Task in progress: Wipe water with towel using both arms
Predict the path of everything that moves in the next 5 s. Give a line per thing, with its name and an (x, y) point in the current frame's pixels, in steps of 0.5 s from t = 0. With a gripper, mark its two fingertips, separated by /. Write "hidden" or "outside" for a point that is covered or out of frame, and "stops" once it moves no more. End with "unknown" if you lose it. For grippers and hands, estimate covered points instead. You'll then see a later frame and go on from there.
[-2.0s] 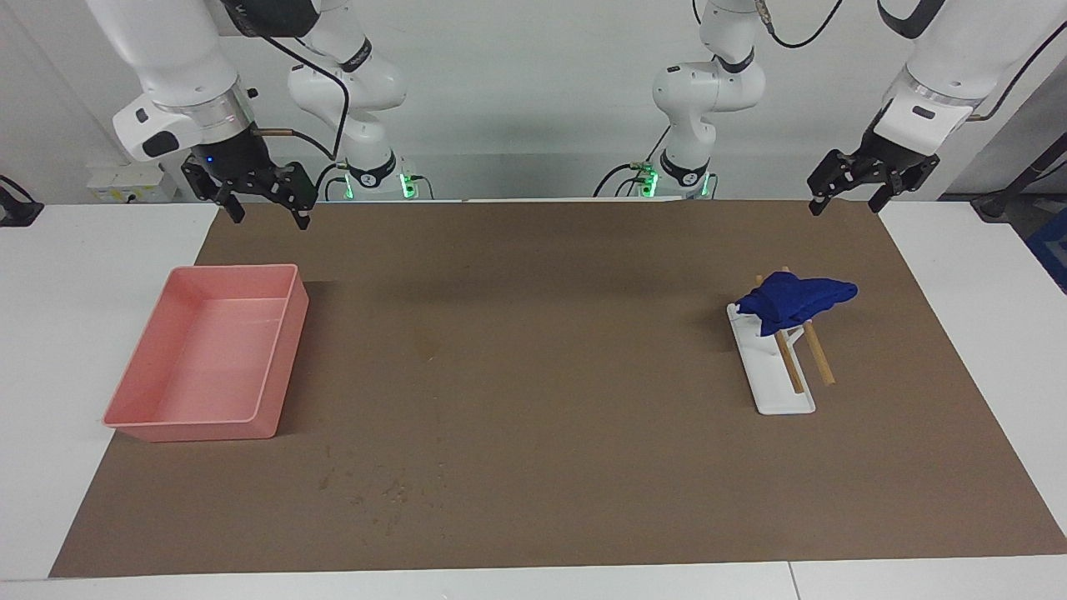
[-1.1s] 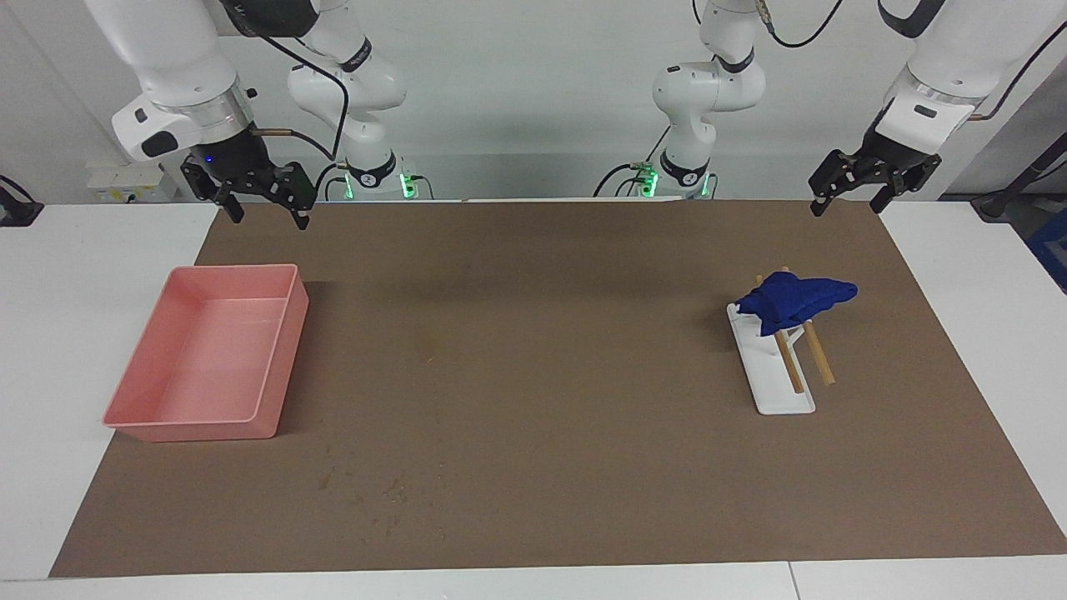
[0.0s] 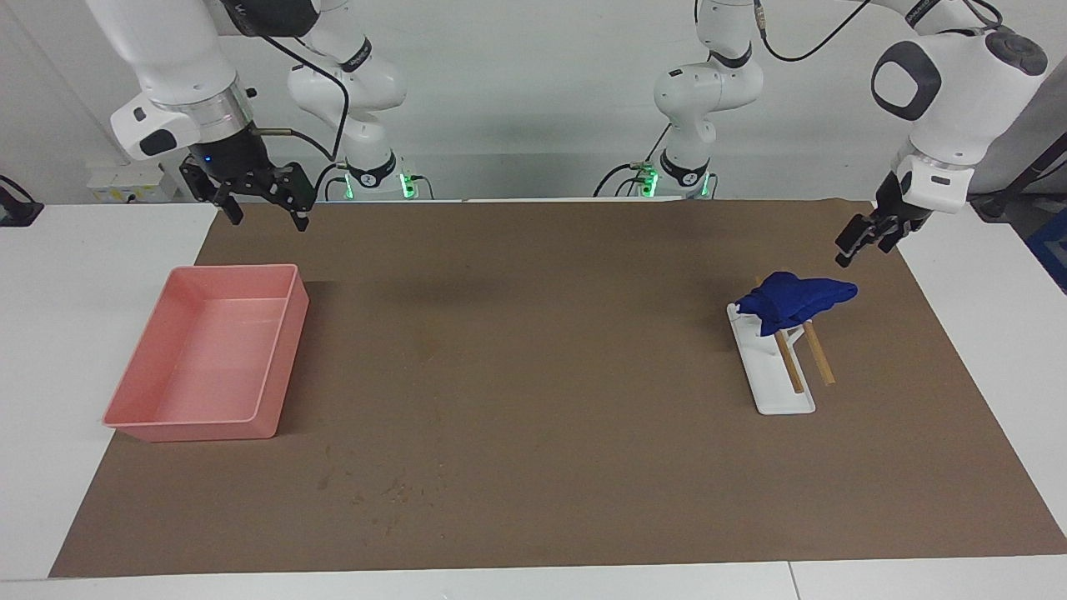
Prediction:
blue towel: (792, 300) (792, 300) (792, 300) (792, 300) (788, 301) (784, 302) (787, 294) (794, 274) (748, 265) (678, 269) (565, 262)
robot's left gripper: (845, 267)/(883, 253) (841, 308)/(865, 293) (821, 315)/(835, 299) (822, 303)/(833, 286) (831, 314)/(841, 296) (819, 319)/(829, 308) (817, 301)/(820, 298) (833, 265)/(836, 261) (770, 248)/(770, 243) (696, 250)/(693, 244) (571, 230)/(567, 224)
robot's right gripper: (240, 220)/(301, 226) (233, 216)/(294, 223) (218, 216)/(278, 223) (219, 217)/(280, 224) (220, 217)/(280, 224) (220, 217)/(280, 224) (221, 217)/(281, 224) (220, 216)/(280, 223) (243, 217)/(298, 227) (337, 207)/(376, 225) (432, 213)/(456, 240)

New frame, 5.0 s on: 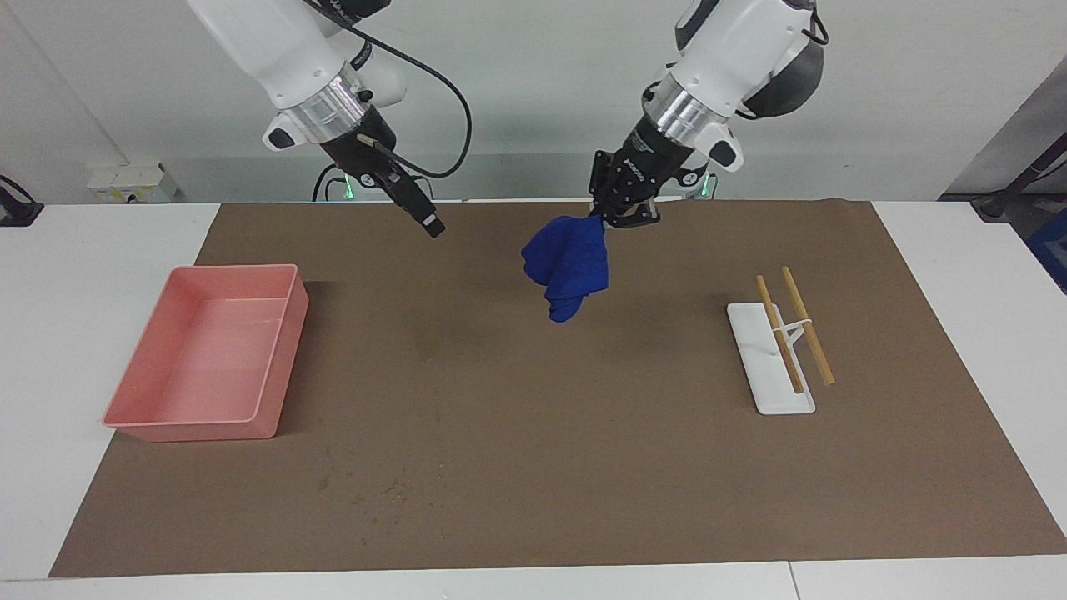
blue towel: (567, 262) (547, 266) (537, 265) (537, 265) (518, 276) (484, 306) (445, 341) (420, 360) (421, 338) (412, 323) (396, 307)
robot's left gripper: (576, 232)/(572, 226) (563, 235)/(557, 230) (547, 231)/(541, 226) (549, 234)/(544, 228) (570, 245)/(536, 213) (641, 253)/(606, 212) (741, 257)/(717, 216) (793, 250)/(791, 211) (822, 247)/(843, 215) (841, 251)/(875, 227) (844, 246)/(886, 228)
robot's right gripper: (427, 211)/(451, 238) (477, 229)/(494, 262) (516, 254)/(527, 284) (519, 271)/(520, 276) (493, 288)/(495, 292) (441, 352)/(444, 355) (408, 375)/(411, 378) (406, 354)/(410, 356) (405, 336)/(410, 337) (392, 320)/(396, 321) (378, 307)/(384, 308)

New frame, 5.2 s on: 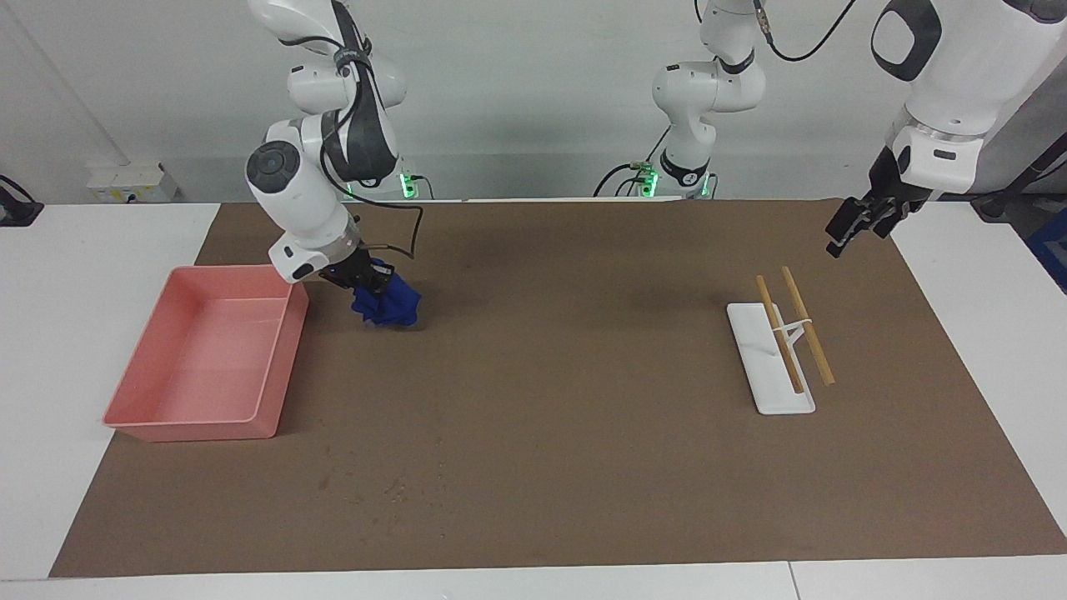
blue towel: (387, 300) (360, 283) (253, 288) (214, 307) (239, 322) stops
robot's left gripper: (837, 252)/(880, 234) (814, 242)/(865, 229) (814, 228)/(865, 216) (822, 219)/(872, 206) (822, 220)/(871, 207) (819, 223)/(868, 212) (813, 224)/(862, 215) (799, 224)/(849, 216) stops
robot's right gripper: (372, 296)/(378, 296) (342, 277)/(348, 277) (228, 281)/(235, 282) (206, 320)/(213, 320) (225, 314)/(234, 315) (195, 305)/(239, 310) (217, 275)/(270, 284) (245, 232)/(303, 241) (233, 208)/(291, 218) stops

